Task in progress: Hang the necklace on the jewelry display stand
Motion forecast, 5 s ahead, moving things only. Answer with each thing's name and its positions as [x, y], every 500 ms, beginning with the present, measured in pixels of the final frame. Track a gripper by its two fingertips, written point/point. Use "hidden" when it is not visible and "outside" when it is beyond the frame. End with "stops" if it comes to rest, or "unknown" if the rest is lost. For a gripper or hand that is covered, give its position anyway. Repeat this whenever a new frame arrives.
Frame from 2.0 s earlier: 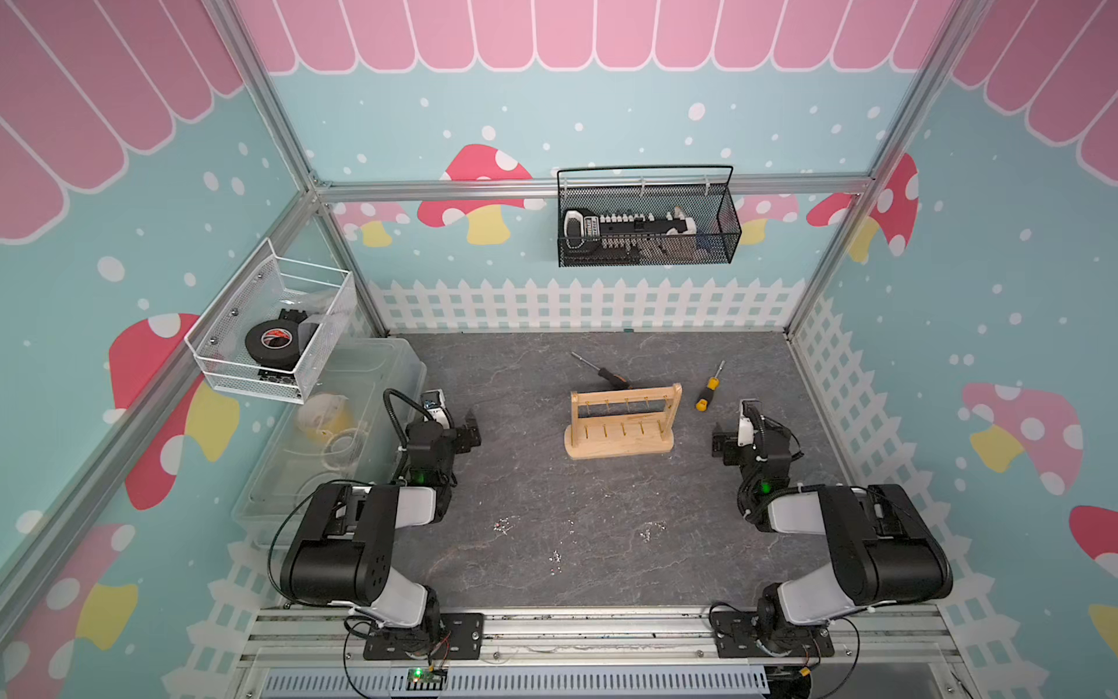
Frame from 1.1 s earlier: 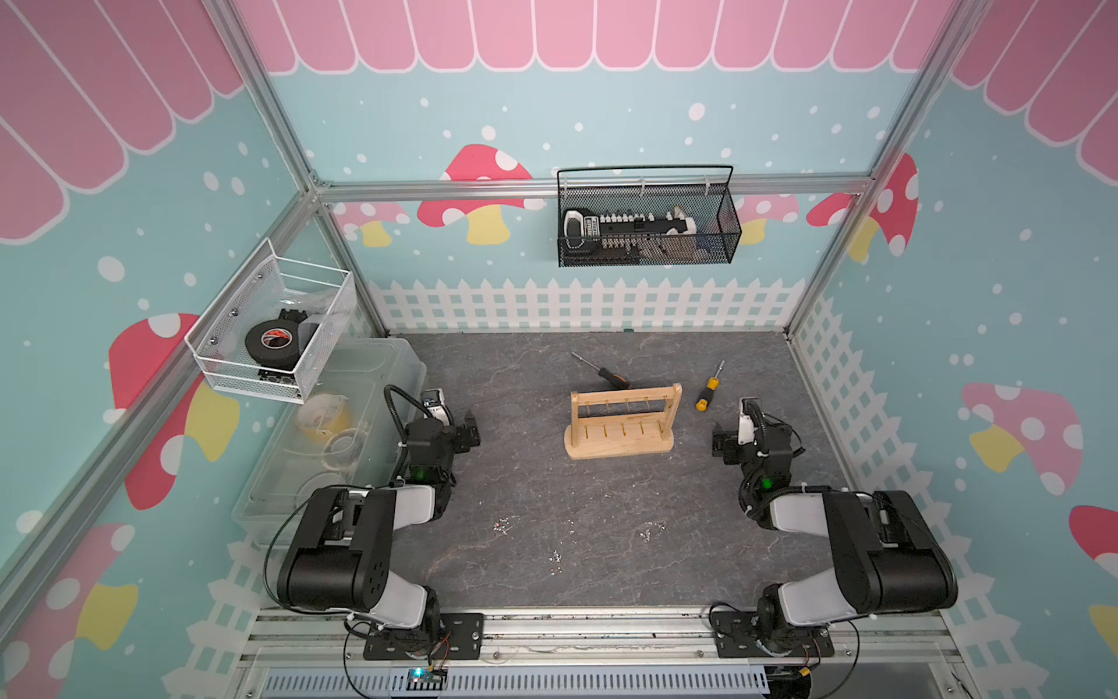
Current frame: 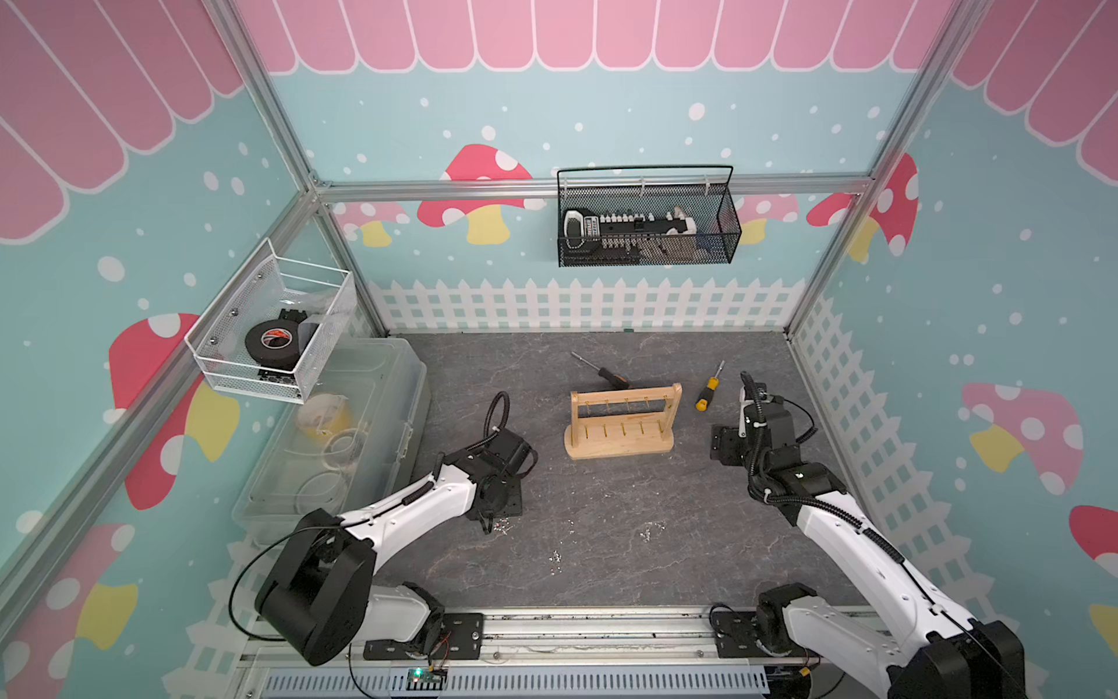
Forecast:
robot's left gripper: [488, 507]/[513, 504] [504, 513]/[517, 512] [508, 515]/[523, 515] [506, 518]/[518, 518] [513, 518]/[518, 518] [520, 519]/[520, 519] [513, 518]/[526, 518] [507, 525]/[521, 524] [514, 514]/[523, 513] [519, 501]/[525, 501] [520, 497]/[532, 497]

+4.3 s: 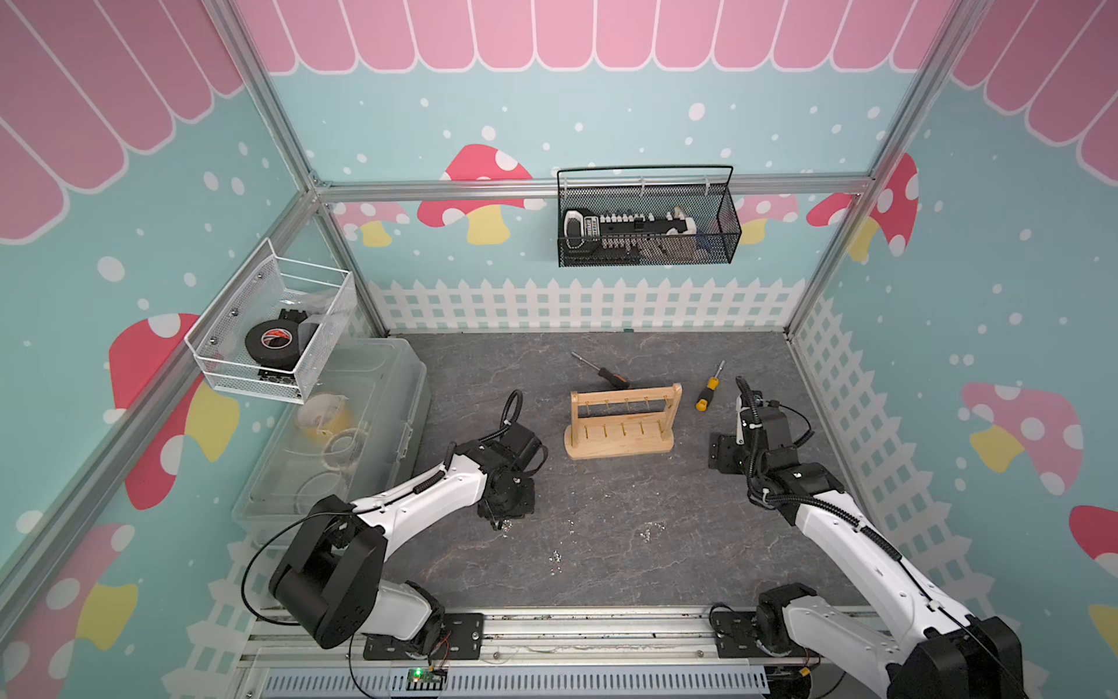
robot's left gripper: [514, 512]/[521, 512] [526, 498]/[531, 498] [509, 516]/[523, 516] [515, 511]/[527, 511] [520, 510]/[522, 510] [521, 507]/[522, 507] [515, 510]/[528, 511] [521, 509]/[523, 509] [521, 507]/[522, 507] [526, 480]/[526, 480] [540, 436]/[540, 436]
robot's right gripper: [712, 441]/[753, 443] [708, 446]/[747, 448] [707, 446]/[747, 448] [708, 446]/[747, 448] [708, 446]/[747, 448] [708, 446]/[747, 448] [707, 446]/[747, 448] [707, 446]/[747, 448] [708, 446]/[747, 448] [690, 451]/[726, 448] [659, 442]/[687, 431]

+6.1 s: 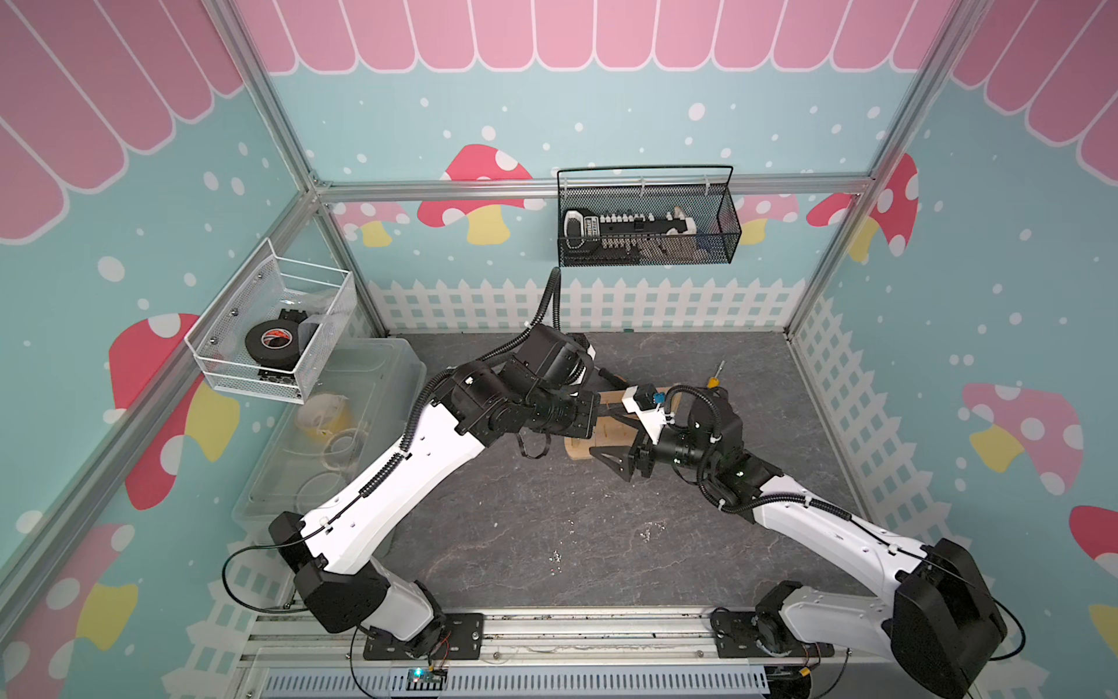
thin silver necklace: hidden hidden hidden hidden hidden hidden [585, 437] [584, 438] [583, 436] [585, 430] [601, 415]
robot's left gripper: [594, 418]/[594, 418] [599, 419]/[600, 419] [597, 415]/[597, 415] [596, 414]/[596, 414] [594, 416]/[594, 416] [593, 416]/[594, 416] [591, 414]/[591, 414] [587, 417]/[593, 417] [561, 410]/[592, 411] [536, 399]/[566, 397] [526, 422]/[554, 420]
robot's right gripper: [591, 449]/[608, 415] [584, 445]/[592, 424] [584, 442]/[588, 432] [584, 445]/[591, 429] [588, 440]/[594, 428] [589, 438]/[592, 432] [587, 438]/[587, 437] [584, 444]/[584, 443] [579, 444]/[579, 443] [581, 438]/[581, 438] [598, 421]/[599, 421]

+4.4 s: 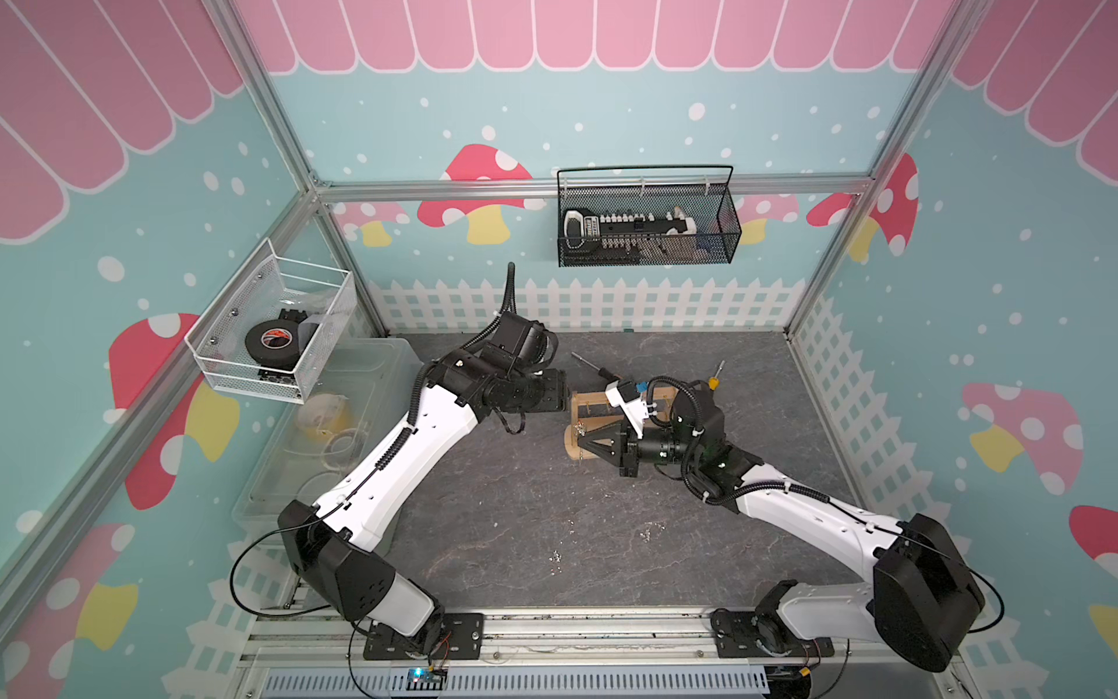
thin silver necklace: [582, 433] [598, 418] [610, 397] [613, 379] [612, 380] [608, 380] stops
robot's left gripper: [539, 396]/[570, 395] [524, 413]/[554, 410] [554, 431]/[569, 431] [573, 427]/[584, 429] [585, 412]/[597, 414] [595, 402]/[606, 405] stops
robot's right gripper: [579, 441]/[579, 440] [594, 425]/[595, 424] [609, 405]/[609, 404] [610, 385]/[611, 384] [609, 385]/[610, 385] [603, 389]/[603, 389] stops

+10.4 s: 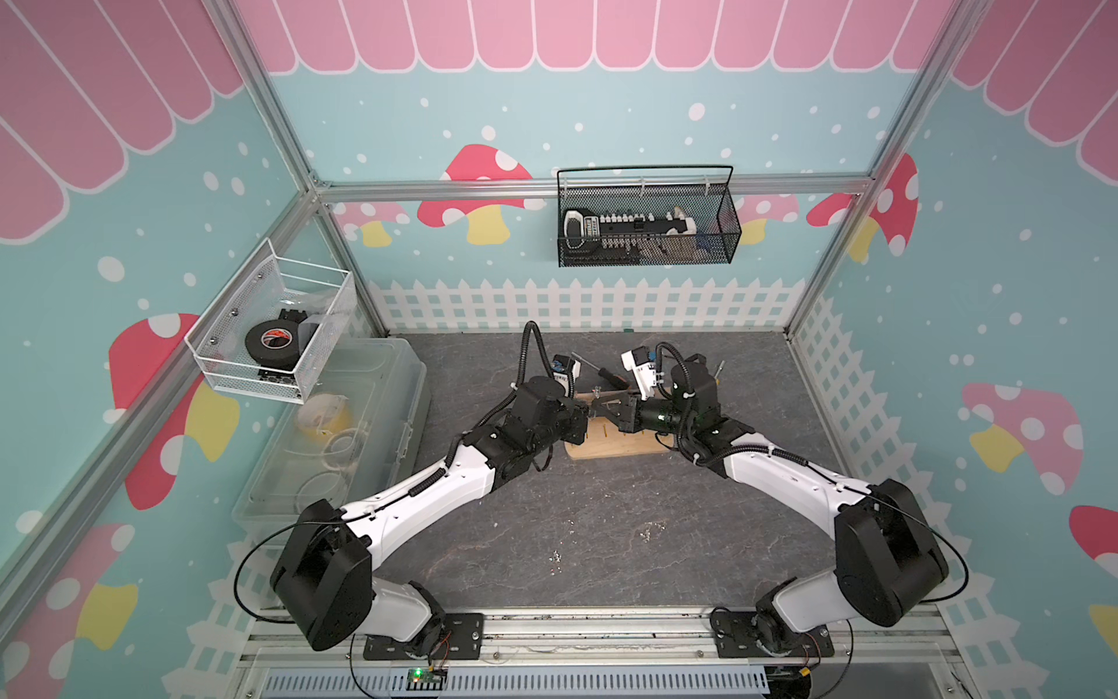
thin silver necklace: [594, 400] [594, 403] [592, 410] [591, 419] [594, 423] stops
robot's right gripper: [593, 403]/[594, 403] [594, 404]/[594, 404] [595, 411]/[597, 410] [597, 415]/[602, 414] [604, 421]/[614, 417] [598, 415]/[609, 409] [591, 424]/[605, 416] [592, 435]/[606, 427] [591, 436]/[605, 427] [589, 431]/[603, 421] [599, 426]/[612, 416]

